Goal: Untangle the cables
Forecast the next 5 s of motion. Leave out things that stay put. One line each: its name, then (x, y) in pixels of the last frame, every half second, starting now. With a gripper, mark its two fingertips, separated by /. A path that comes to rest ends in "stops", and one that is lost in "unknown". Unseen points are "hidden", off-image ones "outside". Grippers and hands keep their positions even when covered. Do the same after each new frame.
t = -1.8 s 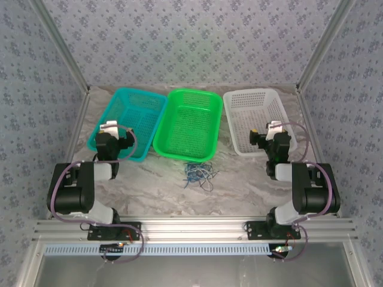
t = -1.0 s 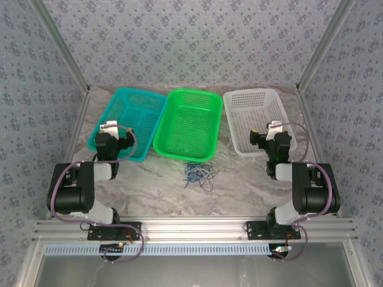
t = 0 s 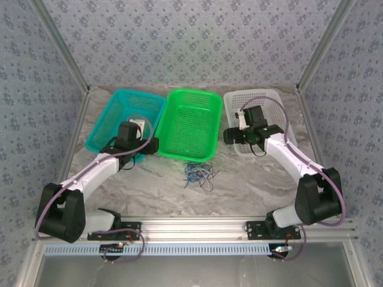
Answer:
white cable: (204, 176) (204, 176) (204, 176) (204, 176) (204, 176) (204, 176) (204, 176) (204, 175) (204, 172) (204, 167) (204, 161)
robot's left gripper: (135, 140)/(154, 141) (131, 145)/(149, 145) (129, 149)/(145, 150) (136, 150)/(147, 151) (143, 148)/(147, 148) (147, 140)/(151, 139) (149, 139)/(160, 137) (148, 142)/(163, 142) (150, 144)/(164, 145) (175, 145)/(188, 153) (190, 146)/(200, 158)
robot's right gripper: (227, 136)/(244, 135) (229, 146)/(244, 144) (232, 145)/(242, 144) (232, 144)/(243, 144) (228, 138)/(243, 138) (217, 164)/(230, 160) (206, 184)/(216, 178) (206, 190)/(211, 187) (211, 180)/(211, 179) (213, 164)/(213, 164) (214, 156)/(214, 156)

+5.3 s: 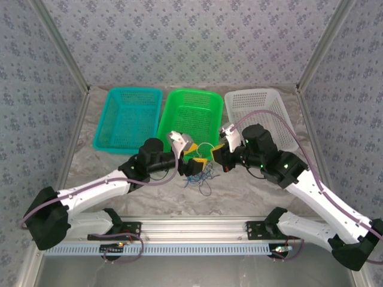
white cable: (205, 158) (205, 155) (207, 152) (207, 145) (205, 138) (200, 127) (199, 126) (199, 124) (197, 122) (196, 113) (195, 109)
robot's left gripper: (198, 148)/(206, 160) (207, 143)/(207, 143) (210, 139)/(210, 139) (205, 128)/(205, 128) (198, 113)/(198, 113) (182, 101)/(182, 101) (186, 105)/(186, 105) (185, 102)/(185, 102) (184, 100)/(184, 100) (172, 96)/(172, 96) (179, 95)/(179, 95)
robot's right gripper: (211, 152)/(212, 152) (211, 152)/(213, 150) (211, 155)/(222, 152) (208, 156)/(219, 155) (214, 159)/(219, 158) (214, 147)/(219, 145) (209, 147)/(210, 146) (205, 145)/(217, 142) (209, 147)/(211, 147) (219, 128)/(220, 128) (210, 132)/(211, 132)

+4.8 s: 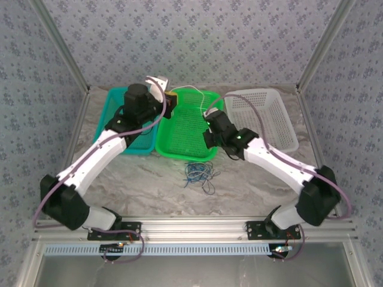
white cable: (195, 107) (195, 113) (195, 119) (194, 124) stops
robot's left gripper: (176, 95)/(176, 95) (182, 106)/(183, 106) (173, 107)/(190, 109) (166, 133)/(183, 139) (163, 140)/(180, 145) (163, 142)/(180, 147) (184, 144)/(197, 156) (197, 152)/(205, 167) (205, 157)/(212, 170) (205, 151)/(214, 163) (208, 158)/(209, 158)
robot's right gripper: (211, 132)/(212, 132) (206, 134)/(210, 133) (206, 133)/(222, 130) (211, 173)/(222, 169) (205, 180)/(211, 178) (206, 176)/(207, 175) (206, 168)/(207, 167) (208, 165)/(209, 164) (208, 164)/(209, 164) (212, 162)/(212, 161) (213, 156)/(213, 156)

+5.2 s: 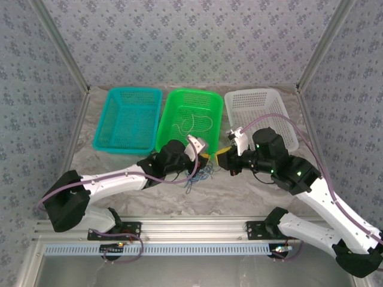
dark purple cable: (203, 170) (215, 158) (217, 142) (218, 137) (218, 137) (215, 127) (206, 121) (200, 116) (197, 111) (194, 104) (190, 93)
blue cable bundle: (199, 173) (199, 173) (206, 172) (208, 172) (208, 174) (207, 174) (207, 175) (208, 175) (210, 176) (211, 177) (212, 181)
white cable: (200, 171) (201, 170) (208, 166) (209, 167) (209, 169) (208, 171) (208, 172) (209, 173) (211, 173) (211, 175) (212, 178)
robot's left gripper: (209, 157)/(209, 157) (210, 148)/(210, 148) (211, 127)/(211, 127) (214, 128)/(214, 128) (216, 129)/(216, 129) (207, 105)/(207, 105) (195, 78)/(195, 78) (192, 70)/(192, 70) (192, 60)/(192, 60) (200, 61)/(200, 61) (201, 46)/(201, 46)
robot's right gripper: (215, 156)/(217, 155) (222, 155)/(242, 146) (222, 169)/(240, 159) (203, 161)/(221, 150) (196, 156)/(209, 149) (199, 176)/(209, 172) (204, 181)/(216, 176) (208, 183)/(220, 179) (210, 179)/(227, 174) (211, 176)/(229, 168) (197, 162)/(213, 154)

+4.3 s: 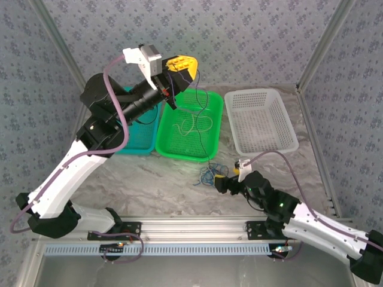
dark purple cable: (195, 108) (192, 97) (188, 86) (178, 72) (198, 76) (208, 82) (220, 85) (235, 90) (248, 95) (249, 103) (266, 116)
blue cable bundle: (211, 176) (212, 179) stops
white cable: (211, 173) (212, 177) stops
robot's left gripper: (195, 61)/(195, 61) (204, 57)/(204, 57) (187, 6)/(187, 6) outside (197, 7)/(197, 7) (217, 18)/(217, 18) (219, 22)/(219, 22) (213, 13)/(215, 15) (233, 71)/(243, 66) (214, 84)/(229, 83) (202, 86)/(219, 89)
robot's right gripper: (216, 176)/(233, 170) (196, 169)/(214, 158) (200, 173)/(213, 167) (200, 178)/(218, 170) (216, 156)/(236, 146) (211, 125)/(233, 113) (207, 99)/(208, 99) (253, 90)/(254, 90) (267, 104)/(267, 104) (282, 104)/(282, 104) (299, 97)/(300, 98)

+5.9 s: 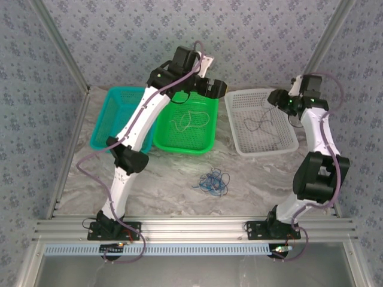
white cable: (212, 179) (212, 179) (212, 179) (211, 178) (211, 177) (211, 175) (209, 169) (209, 168) (211, 165) (213, 161) (214, 157)
robot's left gripper: (206, 85)/(224, 90) (186, 113)/(204, 119) (169, 143)/(187, 147) (172, 152)/(189, 153) (172, 152)/(188, 155) (171, 150)/(187, 153) (181, 152)/(196, 157) (197, 152)/(208, 159) (206, 154)/(206, 154) (209, 149)/(209, 149) (206, 143)/(206, 143)
robot's right gripper: (271, 98)/(280, 104) (254, 108)/(270, 114) (223, 161)/(236, 159) (212, 170)/(224, 167) (208, 167)/(218, 164) (210, 165)/(211, 165) (213, 157)/(213, 157) (212, 157)/(212, 157) (212, 157)/(213, 156) (215, 158)/(219, 156) (213, 168)/(227, 161)

